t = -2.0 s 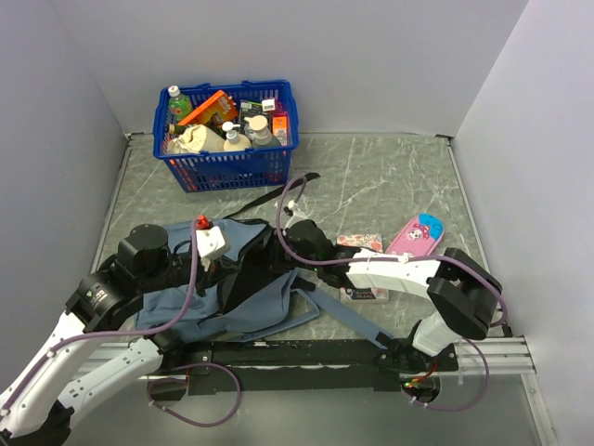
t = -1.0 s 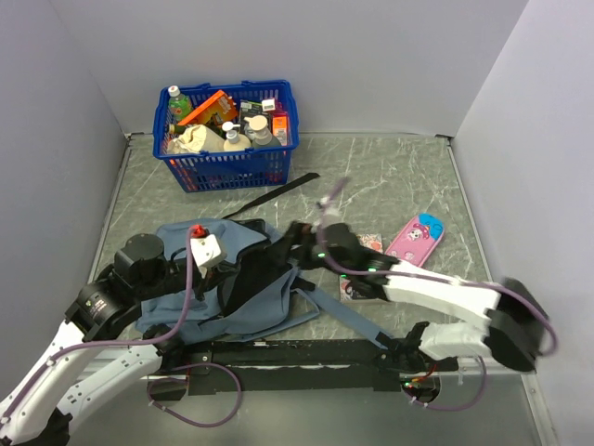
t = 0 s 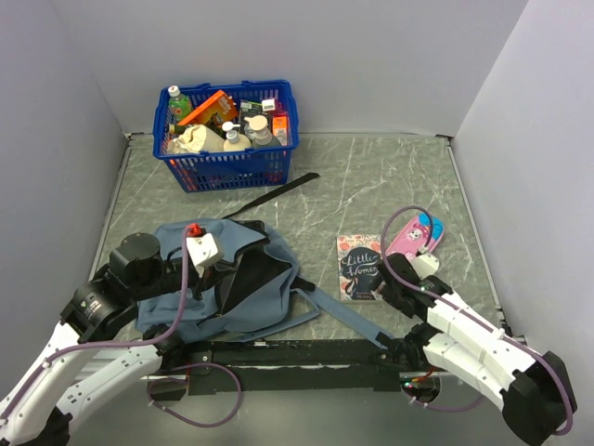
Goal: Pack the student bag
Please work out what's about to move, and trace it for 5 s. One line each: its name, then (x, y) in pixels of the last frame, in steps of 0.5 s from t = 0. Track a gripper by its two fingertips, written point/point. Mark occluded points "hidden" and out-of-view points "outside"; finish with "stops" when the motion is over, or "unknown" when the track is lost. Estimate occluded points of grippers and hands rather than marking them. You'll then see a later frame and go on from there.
Little Women book: (362, 268) (350, 259) (339, 256) (323, 258) (297, 258) (265, 272) (240, 280) hidden hidden hidden hidden
robot's right gripper: (376, 286)/(400, 303) (360, 274)/(371, 282) (359, 270)/(359, 270) (351, 254)/(351, 254) (319, 248)/(319, 248) (284, 255)/(284, 255) (250, 268)/(250, 268) (222, 279)/(237, 279) (253, 278)/(253, 278) (247, 280)/(251, 280) (378, 220)/(399, 243)

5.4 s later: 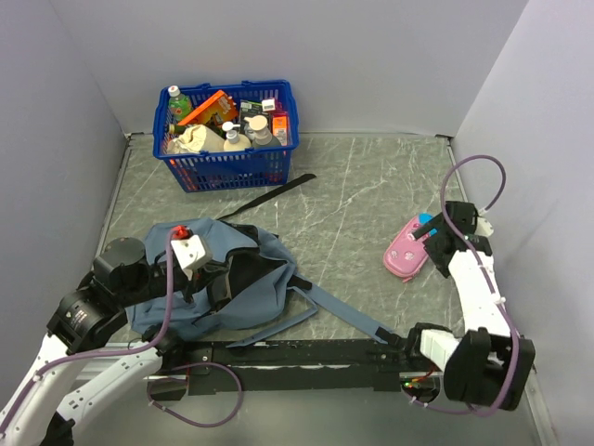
pink and blue pencil case: (411, 246) (409, 245) (401, 238) (389, 228) (349, 231) (299, 255) (262, 286) (249, 277) (241, 240) (253, 270) (246, 283)
robot's right gripper: (418, 239)/(438, 265) (414, 237)/(432, 260) (403, 231)/(418, 251) (400, 226)/(402, 228) (358, 229)/(360, 231) (294, 253)/(298, 254) (266, 282)/(270, 284) (268, 273)/(273, 275) (249, 231)/(255, 232) (274, 270)/(280, 270) (255, 280)/(261, 281)

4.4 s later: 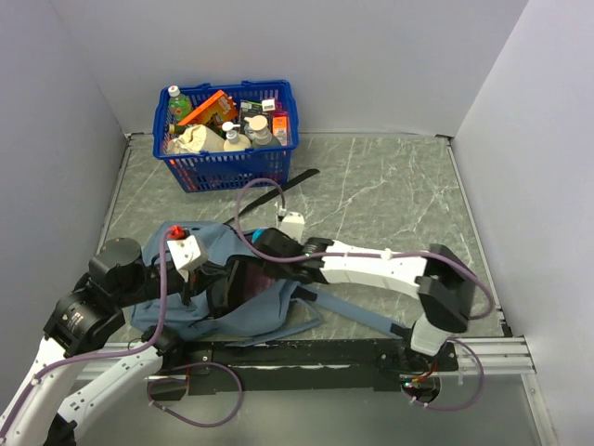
blue backpack: (213, 282) (217, 283) (210, 281) (210, 281) (212, 281) (214, 280) (230, 276) (269, 271) (281, 266) (284, 262) (286, 258)
pink and blue pencil case: (253, 268) (249, 282) (234, 288) (234, 290) hidden hidden hidden hidden hidden hidden hidden
robot's left gripper: (230, 271)/(230, 271) (234, 272)/(234, 272) (234, 271)/(234, 271) (234, 272)/(234, 272) (234, 256)/(243, 294) (189, 235)/(214, 267) (171, 273)/(191, 298) (213, 250)/(226, 271) (231, 284)/(234, 301) (251, 241)/(255, 251) (228, 216)/(239, 233)
robot's right gripper: (270, 267)/(277, 267) (261, 281)/(267, 282) (236, 279)/(241, 281) (255, 267)/(275, 272) (283, 261)/(308, 258) (262, 272)/(285, 264) (298, 253)/(298, 253) (357, 256)/(357, 256) (357, 293)/(357, 293) (357, 301)/(357, 301) (315, 317)/(332, 315)

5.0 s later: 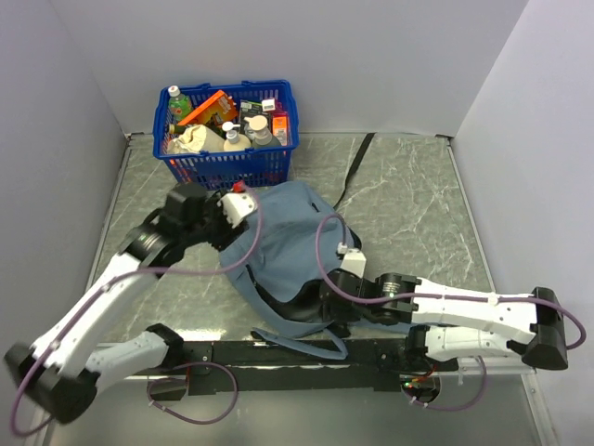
robot's left gripper: (230, 214)/(241, 231) (202, 221)/(217, 233) (188, 211)/(207, 224) (185, 214)/(204, 227) (184, 213)/(203, 225) (184, 213)/(203, 225) (184, 215)/(203, 228) (195, 233)/(209, 252) (212, 252)/(217, 286) (240, 252)/(237, 286) (247, 260)/(247, 265)
robot's right gripper: (320, 312)/(335, 312) (295, 309)/(323, 294) (240, 279)/(257, 265) (235, 273)/(251, 260) (237, 275)/(250, 265) (241, 276)/(252, 267) (247, 273)/(249, 272) (242, 264)/(242, 264) (242, 266)/(242, 266) (243, 268)/(243, 268) (248, 271)/(248, 271)

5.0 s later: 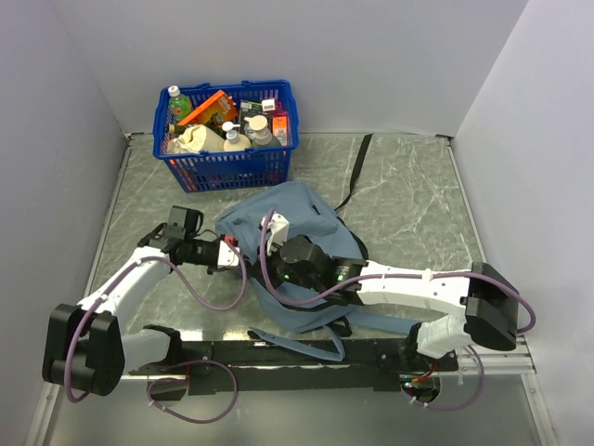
blue backpack: (290, 256) (288, 254) (283, 250) (279, 248) stops
robot's left gripper: (247, 260)/(247, 265) (244, 256)/(244, 260) (229, 246)/(230, 250) (234, 234)/(233, 268) (274, 289)/(267, 313) (278, 293)/(276, 303) (281, 294)/(277, 308) (277, 303)/(277, 305) (274, 305)/(274, 306) (268, 310)/(268, 310) (270, 304)/(260, 327)
robot's right gripper: (248, 271)/(248, 271) (263, 286)/(263, 286) (292, 290)/(292, 290) (287, 299)/(287, 299) (289, 296)/(289, 296) (292, 298)/(292, 298) (292, 296)/(292, 296) (296, 296)/(296, 296) (323, 289)/(323, 289) (352, 268)/(352, 268) (346, 249)/(346, 249)

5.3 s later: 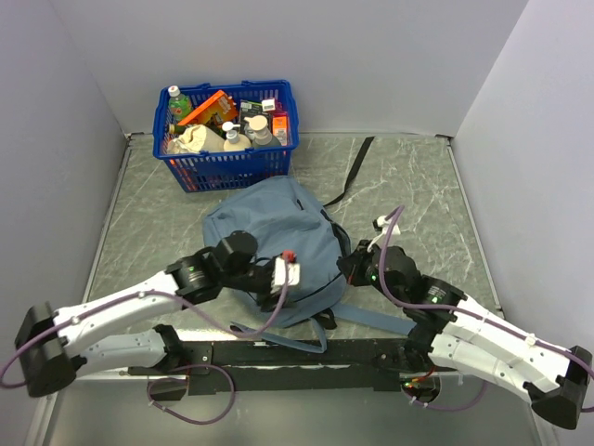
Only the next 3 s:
blue backpack: (278, 250) (277, 251) (276, 252) (280, 259) (281, 262) (286, 257) (288, 254)
robot's left gripper: (297, 284)/(296, 306) (329, 285)/(332, 297) (334, 295)/(334, 295) (332, 316)/(332, 316) (328, 324)/(328, 324) (327, 263)/(325, 299) (281, 202)/(293, 239)
robot's right gripper: (338, 261)/(338, 261) (339, 262)/(339, 262) (347, 259)/(347, 259) (355, 246)/(355, 246) (342, 229)/(342, 229) (346, 209)/(346, 209) (331, 194)/(359, 200)

